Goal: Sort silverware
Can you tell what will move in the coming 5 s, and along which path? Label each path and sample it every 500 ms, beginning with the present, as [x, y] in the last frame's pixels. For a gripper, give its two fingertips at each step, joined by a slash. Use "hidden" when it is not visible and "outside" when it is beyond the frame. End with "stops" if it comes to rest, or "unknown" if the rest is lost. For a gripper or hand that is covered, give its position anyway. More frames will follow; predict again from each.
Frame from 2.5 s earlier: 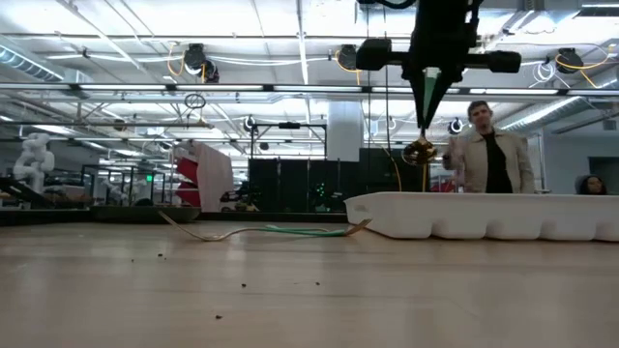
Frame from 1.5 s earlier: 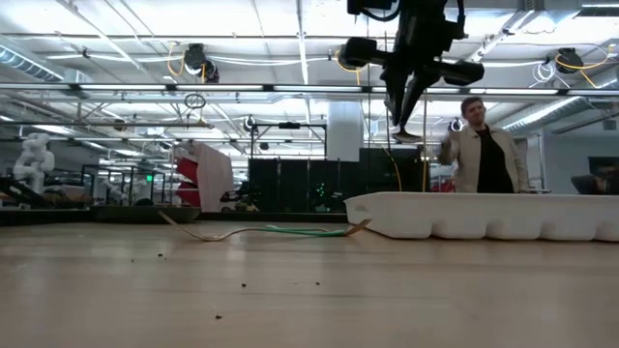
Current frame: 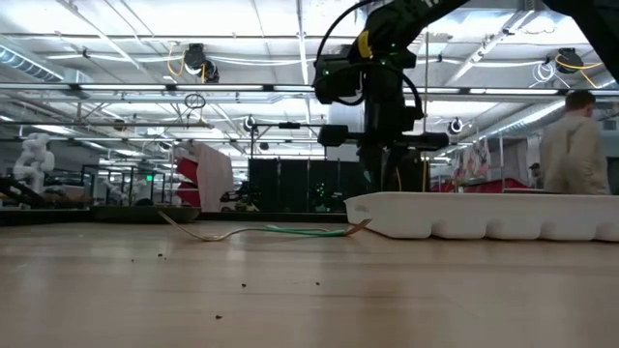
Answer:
robot's right gripper: [381, 197]/[381, 197] [381, 203]/[381, 203] [385, 203]/[372, 203] [389, 157]/[372, 155] [307, 75]/[298, 82] [263, 145]/[257, 149] [243, 175]/[239, 176] [246, 219]/[242, 217] [247, 240]/[243, 238] [252, 244]/[252, 244] [249, 237]/[249, 237]

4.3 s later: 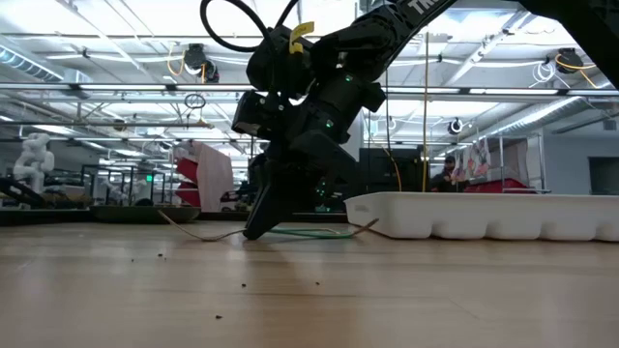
gold fork with green handle: [253, 231] [253, 231] [253, 200] [243, 122] [265, 58] [313, 25] [348, 7] hidden hidden hidden hidden
robot's right gripper: [250, 242]/[249, 242] [253, 245]/[253, 245] [249, 207]/[249, 207] [240, 129]/[240, 129] [265, 57]/[265, 57] [302, 42]/[302, 42] outside outside outside outside outside

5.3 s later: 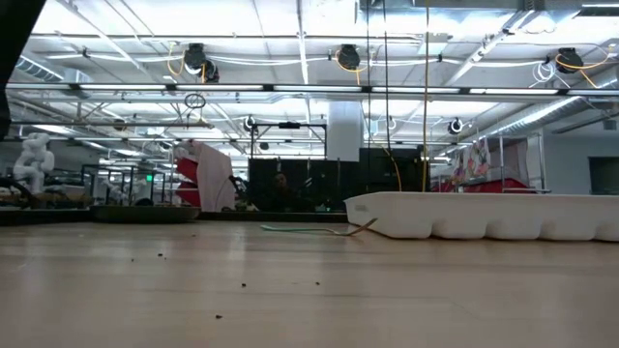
robot's left gripper: outside outside outside outside outside outside outside outside outside [447, 65]/[447, 65] [426, 117]/[426, 118]

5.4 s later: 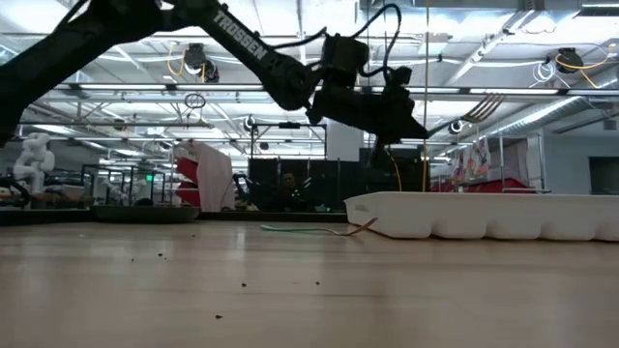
gold fork with green handle: [440, 129] [439, 161] [438, 185] [438, 191] hidden hidden hidden hidden hidden hidden hidden
robot's left gripper: [432, 134]/[432, 134] [444, 169]/[443, 170] [440, 185]/[440, 186] [442, 187]/[441, 190] [447, 188]/[443, 196] [452, 172]/[448, 179] [445, 172]/[435, 188] [390, 82]/[390, 87] [301, 99]/[293, 89] [321, 166]/[317, 164] [330, 208]/[323, 208]

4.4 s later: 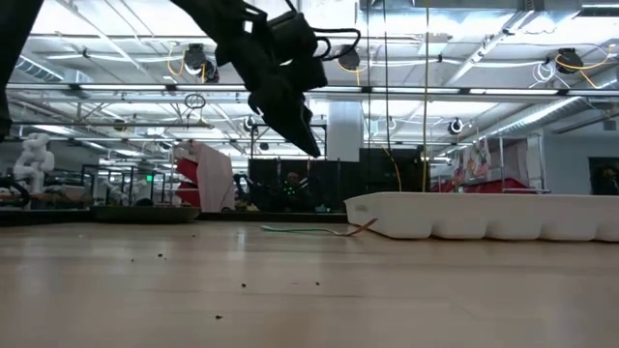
gold fork with green handle: [321, 230] [321, 230] [321, 230] [315, 230] [288, 229] [296, 161] [313, 88] [342, 43] [389, 79] [427, 122] [444, 160]
robot's left gripper: [318, 157]/[313, 155] [329, 200]/[323, 200] [328, 243]/[321, 244] [315, 258]/[314, 258] [283, 243]/[283, 243] [268, 197]/[268, 197] [319, 92]/[319, 92] [349, 32]/[348, 32] [393, 75]/[393, 75] [434, 121]/[434, 121] [456, 166]/[456, 166]

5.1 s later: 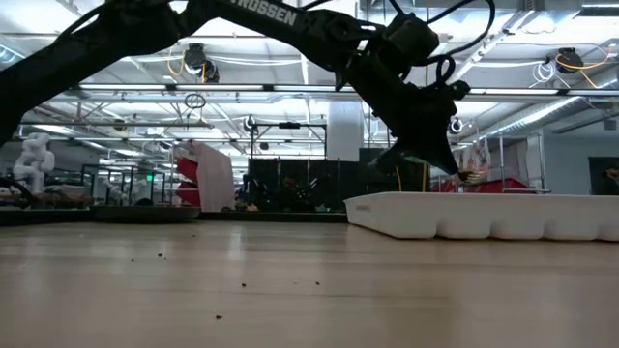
gold fork with green handle: [446, 168] [445, 171] [464, 190] [466, 192] [466, 188] hidden hidden hidden hidden hidden hidden
robot's left gripper: [457, 169]/[456, 170] [459, 176]/[459, 176] [478, 190]/[478, 190] [477, 192]/[475, 194] [483, 191]/[479, 195] [483, 190]/[479, 194] [458, 4]/[459, 6] outside outside outside outside

